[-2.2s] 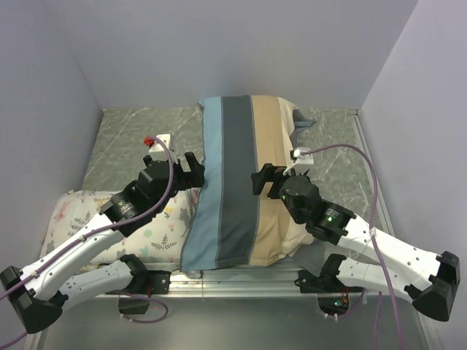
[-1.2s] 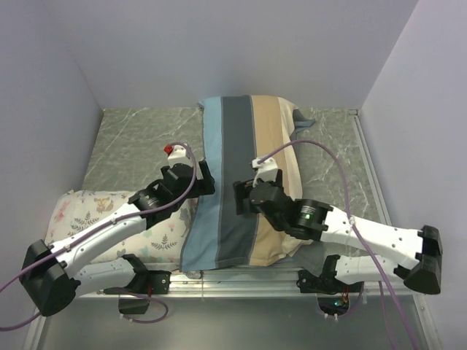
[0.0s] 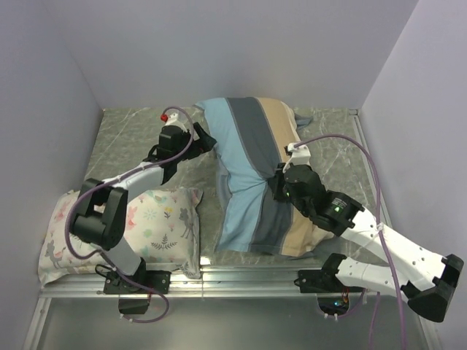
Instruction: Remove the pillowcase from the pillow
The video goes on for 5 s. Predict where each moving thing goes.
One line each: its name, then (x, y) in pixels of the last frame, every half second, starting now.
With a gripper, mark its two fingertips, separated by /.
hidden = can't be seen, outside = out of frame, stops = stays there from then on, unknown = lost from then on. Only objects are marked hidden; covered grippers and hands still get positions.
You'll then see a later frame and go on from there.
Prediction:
blue-grey striped pillowcase: (263, 177) (267, 181) (268, 182) (270, 182) (238, 185) (244, 174) (254, 166) (260, 162) (262, 157) (263, 159) (261, 161)
robot's left gripper: (198, 148)/(216, 141) (212, 136)/(225, 130) (209, 141)/(222, 134) (217, 136)/(217, 136) (197, 118)/(197, 118) (226, 114)/(226, 114) (251, 107)/(251, 107) (253, 110)/(257, 110) (251, 114)/(262, 112) (247, 126)/(268, 125) (203, 108)/(228, 103)
robot's right gripper: (270, 180)/(270, 180) (274, 183)/(274, 183) (278, 182)/(278, 182) (280, 178)/(280, 178) (279, 171)/(279, 171) (284, 164)/(284, 164) (297, 116)/(315, 126) (260, 159)/(281, 161) (290, 158)/(292, 159) (307, 142)/(312, 145) (282, 137)/(300, 142)

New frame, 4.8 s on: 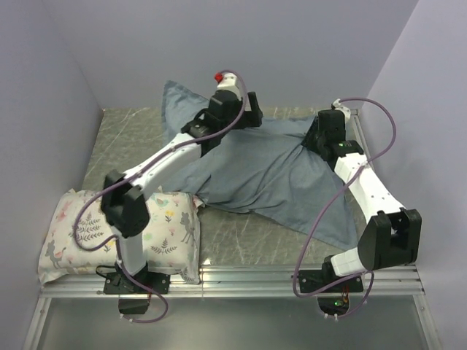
blue-grey striped pillowcase: (263, 163) (259, 160) (259, 160) (266, 159) (272, 159) (273, 159) (274, 159) (275, 159) (277, 159) stops
robot's left gripper: (237, 115)/(261, 114) (179, 131)/(203, 123) (188, 147)/(201, 142) (187, 142)/(187, 142) (186, 143)/(189, 142) (195, 131)/(218, 127) (215, 153)/(220, 153) (199, 162)/(199, 162) (206, 158)/(206, 158) stops
robot's right gripper: (305, 140)/(315, 145) (239, 145)/(262, 145) (235, 148)/(243, 146) (287, 145)/(287, 145) (292, 151)/(292, 151) (290, 153)/(290, 153) (293, 153)/(293, 153) (303, 153)/(303, 153) (274, 151)/(289, 151) (224, 142)/(245, 135) (224, 160)/(236, 155)

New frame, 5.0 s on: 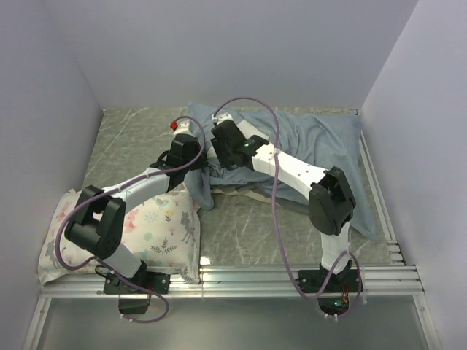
blue-grey striped pillowcase: (280, 160) (280, 160) (280, 160) (280, 160) (280, 160) (280, 160) (281, 160) (302, 155) (306, 150) (310, 149) (305, 147)
white pillow: (269, 155) (271, 155) (271, 155) (271, 155) (271, 155) (271, 155) (273, 155) (291, 150) (297, 147) stops
robot's left gripper: (207, 157)/(207, 157) (209, 157)/(209, 157) (202, 157)/(217, 154) (206, 160)/(222, 156) (211, 169)/(211, 169) (210, 170)/(210, 170) (211, 167)/(211, 167) (218, 162)/(218, 162) (227, 166)/(227, 166) (237, 182)/(242, 182) (240, 192)/(256, 194)
robot's right gripper: (224, 160)/(236, 155) (227, 155)/(239, 153) (223, 154)/(239, 151) (221, 153)/(238, 151) (219, 154)/(237, 151) (218, 158)/(238, 153) (226, 153)/(226, 153) (259, 140)/(259, 140) (268, 137)/(268, 137) (271, 138)/(271, 138) (271, 140)/(271, 140)

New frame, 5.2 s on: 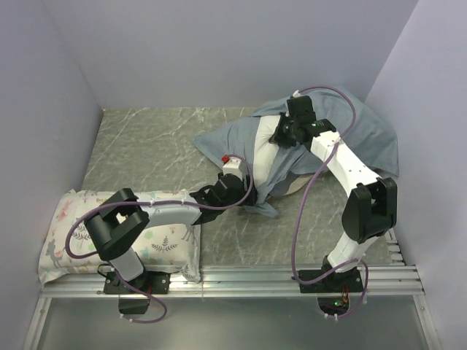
blue-grey striped pillowcase: (303, 147) (303, 147) (300, 147) (297, 147) (293, 145) (292, 148) (295, 156) (303, 168) stops
white pillow: (299, 144) (299, 144) (296, 145) (293, 146) (289, 145) (286, 150) (287, 159) (294, 168) stops
robot's left gripper: (241, 192)/(258, 194) (249, 199)/(268, 205) (251, 220)/(265, 225) (236, 195)/(253, 196) (228, 184)/(240, 182) (218, 170)/(218, 170) (207, 163)/(216, 158) (192, 155)/(209, 146) (220, 151)/(241, 152) (216, 150)/(217, 150) (200, 147)/(200, 147)
robot's right gripper: (271, 140)/(271, 140) (269, 142)/(269, 142) (262, 134)/(262, 134) (267, 136)/(267, 136) (267, 134)/(267, 134) (274, 144)/(274, 144) (260, 168)/(260, 168) (263, 171)/(263, 171) (261, 166)/(261, 166) (262, 166)/(262, 166) (266, 167)/(266, 167)

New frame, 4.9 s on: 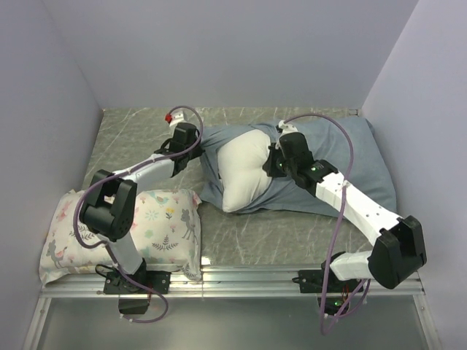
blue-grey striped pillowcase: (306, 168) (307, 166) (309, 167) (310, 168) (313, 168) (312, 168) (303, 168) (299, 168) (300, 165) (299, 161) (294, 162)
white pillow: (296, 167) (296, 165) (297, 166) (300, 167) (303, 165) (298, 159) (282, 150) (277, 149) (277, 150) (274, 147) (258, 141)
robot's left gripper: (199, 147)/(199, 147) (210, 154)/(210, 154) (210, 155)/(210, 155) (208, 152)/(208, 152) (207, 141)/(207, 141) (204, 155)/(219, 149) (193, 125)/(212, 118) (222, 151)/(240, 148) (228, 150)/(229, 150) (221, 148)/(222, 148) (192, 132)/(192, 132)
robot's right gripper: (266, 167)/(266, 167) (257, 150)/(273, 148) (222, 161)/(242, 151) (243, 161)/(243, 161) (270, 162)/(270, 162) (264, 133)/(264, 133) (241, 124)/(242, 124) (231, 123)/(232, 123) (230, 119)/(246, 120) (257, 152)/(275, 153) (292, 150)/(292, 150)

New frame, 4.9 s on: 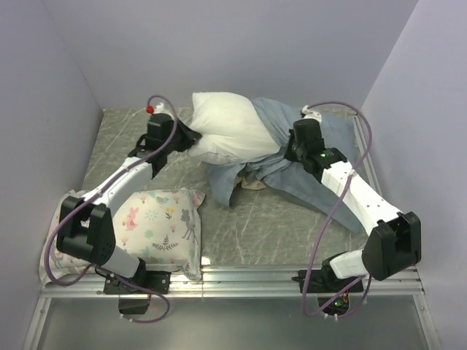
blue-grey striped pillowcase: (296, 162) (288, 161) (277, 158) (286, 163) (290, 174) (281, 176) (283, 175) (282, 173) (265, 163) (257, 167) (256, 158)
white pillow: (260, 141) (245, 145) (238, 150) (241, 151) (245, 151) (240, 151) (239, 144) (235, 141) (209, 140) (210, 143) (210, 136)
robot's left gripper: (199, 135)/(199, 135) (181, 142)/(181, 142) (183, 161)/(184, 161) (185, 162)/(185, 161) (180, 158)/(180, 157) (173, 152)/(173, 152) (175, 135)/(176, 135) (175, 129)/(176, 129) (137, 123)/(138, 122) (136, 131)/(146, 120) (128, 108)/(148, 94)
robot's right gripper: (289, 150)/(289, 150) (283, 153)/(289, 154) (244, 92)/(265, 91) (254, 120)/(255, 120) (309, 124)/(309, 124) (272, 118)/(293, 120) (244, 193)/(266, 186) (269, 184)/(269, 184) (316, 151)/(316, 151) (283, 137)/(283, 137) (273, 121)/(274, 121)

